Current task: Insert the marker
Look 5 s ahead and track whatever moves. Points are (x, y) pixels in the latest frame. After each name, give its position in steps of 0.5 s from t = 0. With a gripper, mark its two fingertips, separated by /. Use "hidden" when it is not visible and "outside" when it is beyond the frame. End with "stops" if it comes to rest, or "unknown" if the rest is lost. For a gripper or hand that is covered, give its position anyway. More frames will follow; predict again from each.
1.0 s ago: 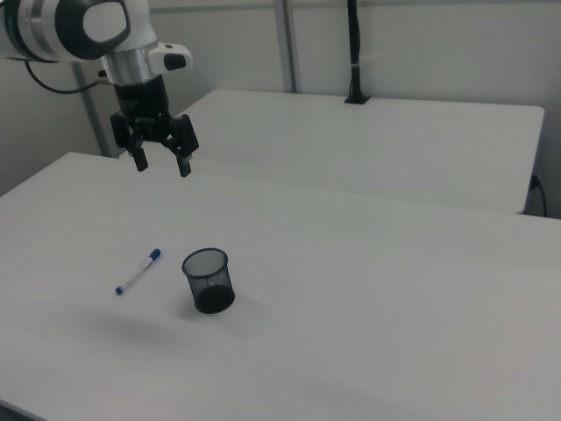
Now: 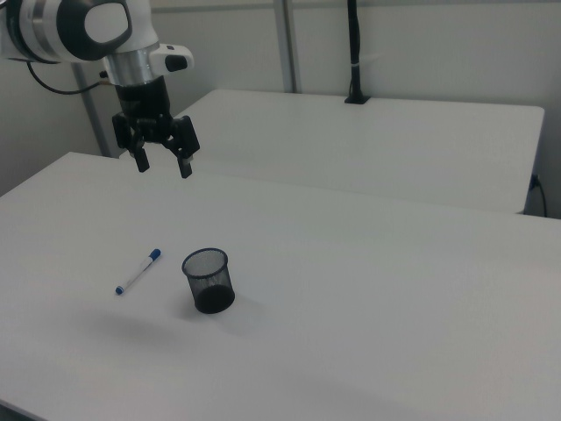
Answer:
white marker with blue cap: (139, 272) (139, 272) (139, 272) (139, 272) (139, 272) (142, 264) (151, 245) (161, 225) (176, 215) (202, 223) (209, 237)
gripper: (186, 175)/(147, 170) (187, 177)/(148, 172) (181, 181)/(142, 177) (156, 201)/(119, 198) (155, 231)/(123, 226) (157, 253)/(134, 248) (151, 262)/(146, 261) (162, 234)/(157, 233) (197, 189)/(192, 187) (220, 202)/(215, 200) (227, 224)/(222, 222)

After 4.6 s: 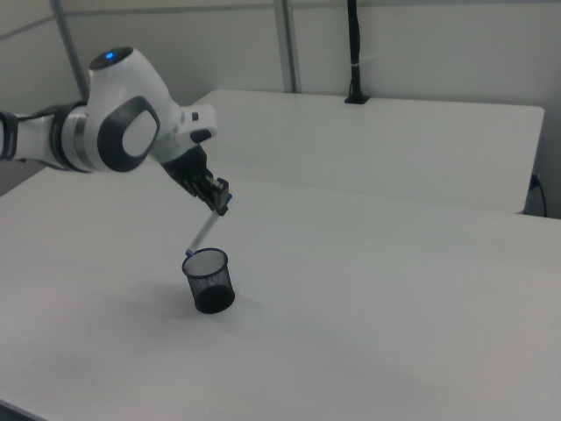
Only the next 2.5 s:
white marker with blue cap: (209, 225) (209, 240) (210, 255) (210, 270) stops
gripper: (223, 210)/(218, 208) (229, 226)/(223, 225) (235, 229)/(212, 221) (207, 208)/(178, 199) (189, 183)/(156, 180) (195, 173)/(158, 170)

